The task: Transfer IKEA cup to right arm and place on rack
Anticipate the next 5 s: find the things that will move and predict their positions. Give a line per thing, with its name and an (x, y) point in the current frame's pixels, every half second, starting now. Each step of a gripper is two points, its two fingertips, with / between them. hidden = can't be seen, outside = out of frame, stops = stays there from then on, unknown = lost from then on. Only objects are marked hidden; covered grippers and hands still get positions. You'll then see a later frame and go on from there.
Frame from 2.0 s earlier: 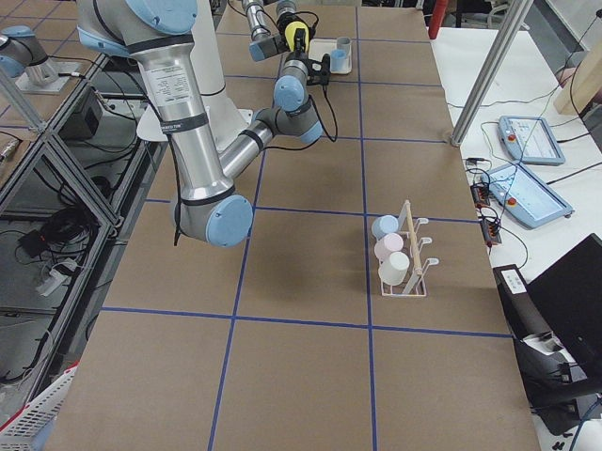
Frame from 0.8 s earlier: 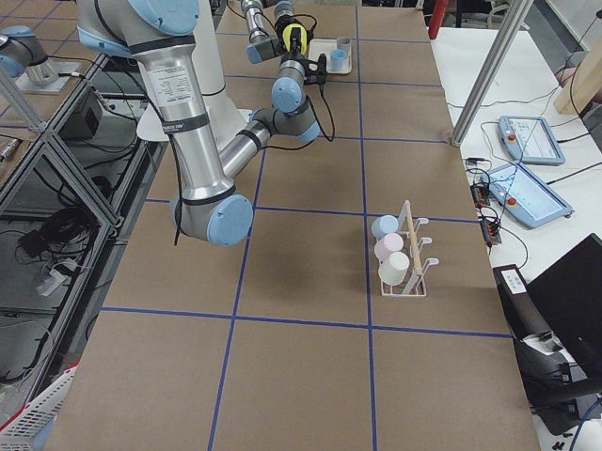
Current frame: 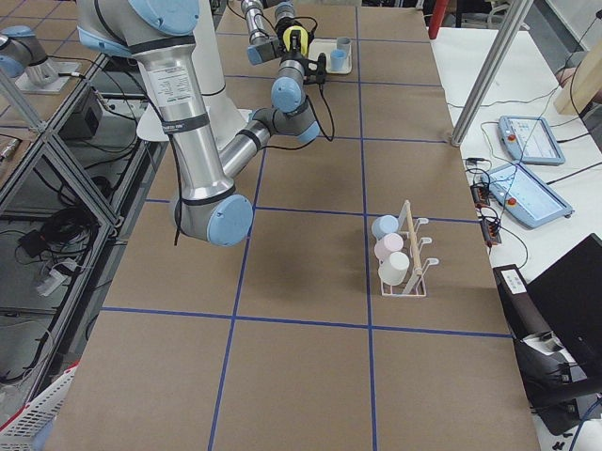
yellow cup: (295, 39) (306, 48) (317, 58) (346, 88) (381, 124) (416, 161) (428, 182) (428, 194) (426, 205) (425, 214) (423, 217)
robot's left gripper: (289, 52)/(290, 50) (288, 56)/(299, 39) (308, 53)/(320, 31) (334, 57)/(342, 39) (351, 58)/(357, 47) (366, 42)/(371, 38) (371, 27)/(375, 27) stops
robot's right gripper: (298, 35)/(298, 55) (299, 35)/(299, 55) (312, 47)/(311, 67) (355, 89)/(356, 110) (392, 121)/(396, 142) (417, 147)/(425, 166) (431, 167)/(439, 185) (435, 187)/(442, 206) (430, 197)/(436, 215) (428, 202)/(434, 220) (424, 205)/(430, 223)

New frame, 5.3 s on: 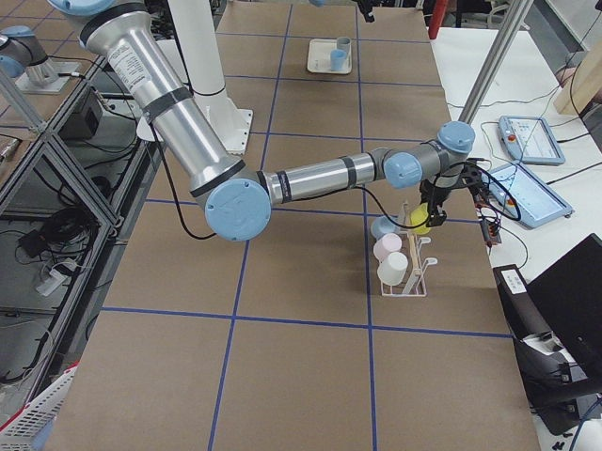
robot's left gripper: (367, 24)/(371, 24) (365, 24)/(369, 25) (359, 18)/(358, 23) (348, 20)/(347, 27) (346, 29)/(346, 35) (341, 38)/(341, 44) (337, 46)/(337, 47) (341, 38)/(341, 38) (342, 22)/(342, 22) (341, 28)/(341, 28) (332, 50)/(333, 50)
robot's right gripper: (422, 207)/(428, 225) (419, 203)/(427, 226) (425, 190)/(434, 214) (416, 180)/(425, 204) (406, 174)/(414, 199) (404, 173)/(411, 198) (404, 172)/(411, 198) (404, 169)/(411, 195) (402, 159)/(408, 185) (384, 134)/(386, 160) (365, 105)/(364, 131)

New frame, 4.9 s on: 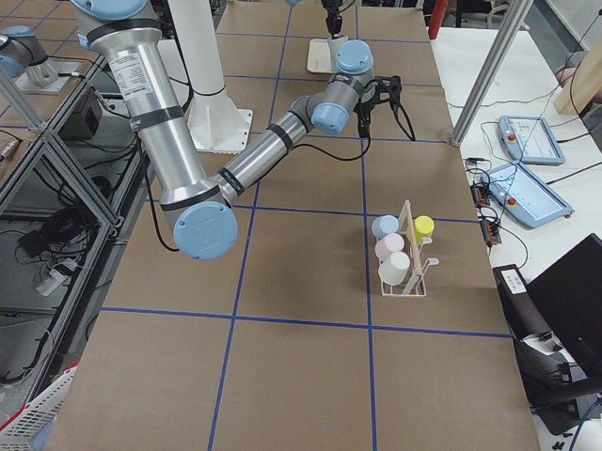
grey cup: (338, 49) (331, 48) (325, 48) (325, 45) (326, 41) (324, 38) (319, 36) (316, 36) (313, 35) stops
robot's left gripper: (335, 46)/(335, 46) (328, 57)/(328, 57) (321, 58)/(322, 57) (320, 57)/(320, 56) (322, 51)/(323, 51) (318, 47)/(319, 47) (312, 47)/(312, 46) (309, 46)/(309, 45) (306, 45)/(307, 44) stops
robot's right gripper: (367, 109)/(367, 135) (347, 84)/(346, 111) (331, 61)/(330, 89) (327, 51)/(325, 78) (326, 44)/(324, 72) (320, 38)/(318, 65) (315, 33)/(314, 60) (313, 29)/(312, 56) stops

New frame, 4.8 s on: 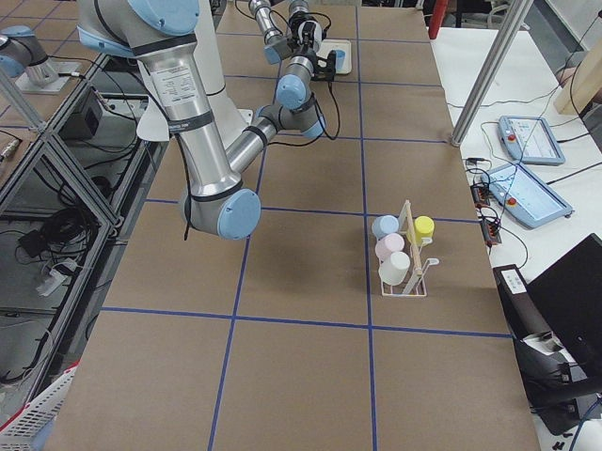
grey cup: (309, 35) (309, 34) (309, 34) (314, 33) (323, 33) (345, 52) (380, 91) (415, 132) (450, 173) (447, 204) (438, 233)
robot's left gripper: (303, 45)/(303, 44) (303, 45)/(303, 44) (302, 46)/(305, 43) (301, 47)/(317, 27) (320, 41)/(336, 19) (338, 33)/(351, 11) (347, 43)/(354, 27) (360, 45)/(364, 35) (371, 36)/(373, 32) (372, 28)/(374, 27) (371, 27)/(372, 26)
robot's right gripper: (313, 26)/(312, 52) (312, 27)/(312, 50) (312, 27)/(312, 47) (314, 28)/(313, 48) (322, 27)/(321, 47) (343, 45)/(344, 64) (384, 84)/(386, 104) (427, 114)/(430, 134) (450, 152)/(455, 172) (448, 203)/(455, 224) (438, 218)/(445, 239)

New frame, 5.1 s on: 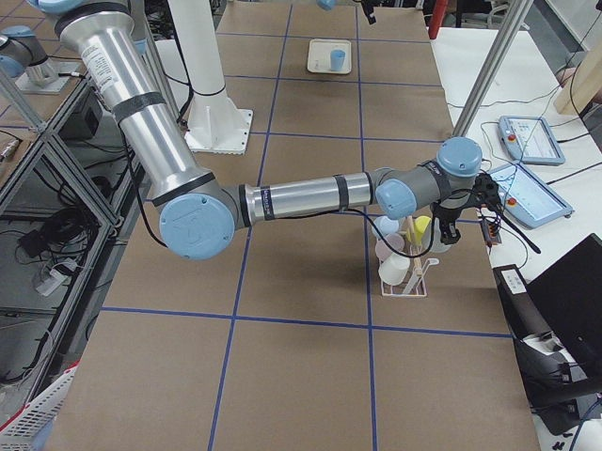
grey cup: (437, 236) (437, 234) (437, 233) (434, 235) (432, 238) (429, 240) (426, 241) (427, 244) stops
robot's left gripper: (371, 27)/(372, 26) (370, 26)/(371, 25) (369, 25)/(371, 24) (369, 25)/(371, 24) (369, 24)/(370, 23) (369, 24)/(370, 23) (369, 24)/(370, 23) (367, 25)/(368, 24) (365, 22)/(366, 25) (355, 30)/(357, 34) (344, 43)/(345, 49)
robot's right gripper: (437, 219)/(444, 239) (436, 216)/(443, 236) (439, 215)/(446, 235) (438, 218)/(444, 238) (435, 222)/(441, 242) (430, 225)/(436, 245) (426, 228)/(431, 247) (424, 220)/(432, 247) (428, 201)/(437, 228) (415, 186)/(421, 213) (404, 181)/(409, 208)

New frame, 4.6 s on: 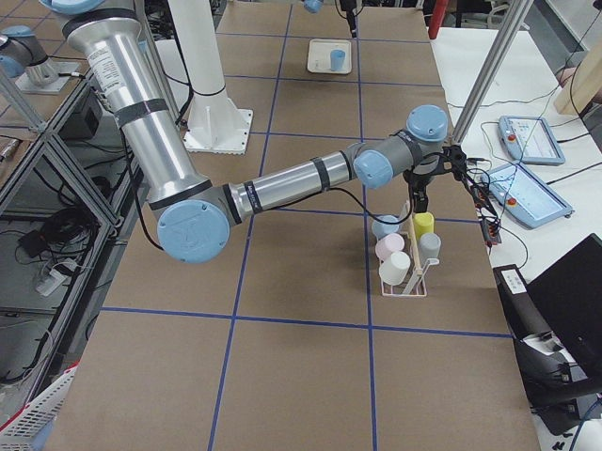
robot's left gripper: (351, 35)/(353, 39) (341, 46)/(342, 52) (337, 43)/(336, 52) (336, 41)/(335, 51) (337, 45)/(337, 55) (336, 51)/(336, 57) (333, 55)/(333, 55) (333, 48)/(333, 48) (337, 39)/(337, 39) (340, 49)/(340, 50) (342, 65)/(342, 65)
robot's right gripper: (412, 183)/(417, 210) (403, 181)/(407, 209) (401, 182)/(405, 209) (400, 182)/(405, 209) (398, 183)/(402, 210) (397, 183)/(402, 210) (396, 183)/(401, 210) (396, 182)/(401, 209) (395, 177)/(400, 203) (387, 146)/(389, 171) (389, 97)/(387, 121)

